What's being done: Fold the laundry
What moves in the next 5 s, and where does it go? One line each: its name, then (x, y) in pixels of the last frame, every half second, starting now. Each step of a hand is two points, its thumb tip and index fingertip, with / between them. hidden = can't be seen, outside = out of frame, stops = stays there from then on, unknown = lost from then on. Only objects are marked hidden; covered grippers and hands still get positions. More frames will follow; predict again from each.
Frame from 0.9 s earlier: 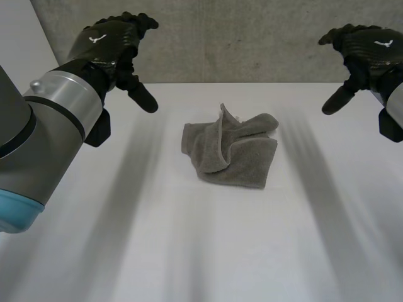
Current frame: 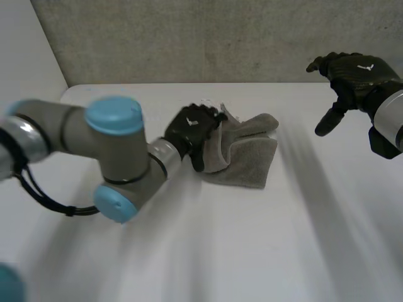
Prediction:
gray towel: (230, 150) (224, 138) (165, 154) (159, 192) (163, 160) (193, 115) (198, 161) (199, 170) (193, 165) (192, 130) (191, 88)
left robot hand: (200, 169)/(226, 118) (181, 133)/(196, 98) (123, 135)/(139, 94) (113, 192)/(130, 151) (101, 139)/(113, 104) (106, 91)/(115, 54) (122, 154)/(133, 122) (125, 156)/(135, 124) (125, 144)/(134, 112) (108, 104)/(117, 80) (86, 55)/(97, 41)
right robot hand: (319, 133)/(308, 70) (305, 160)/(288, 103) (256, 177)/(227, 125) (178, 184)/(137, 137) (194, 141)/(175, 119) (256, 137)/(235, 114) (263, 216)/(239, 166) (248, 240)/(226, 185) (237, 217)/(224, 184) (261, 154)/(250, 132) (294, 83)/(281, 69)

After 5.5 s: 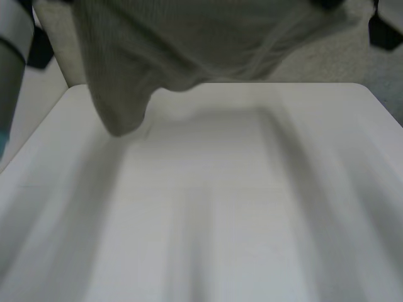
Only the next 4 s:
gray towel: (190, 43) (198, 128) (205, 176) (205, 186) (205, 193) (205, 193) (205, 193) (201, 186) (186, 187)
left robot hand: (63, 3)/(76, 0) (105, 154)/(115, 110) (132, 209)/(141, 149) (134, 212)/(147, 159) (167, 213)/(182, 164) (200, 210)/(215, 165) (186, 204)/(199, 163) (123, 195)/(129, 159) (84, 202)/(88, 147)
right robot hand: (329, 6)/(315, 0) (308, 155)/(287, 134) (303, 228)/(278, 200) (310, 229)/(283, 201) (312, 233)/(284, 205) (310, 237)/(282, 209) stops

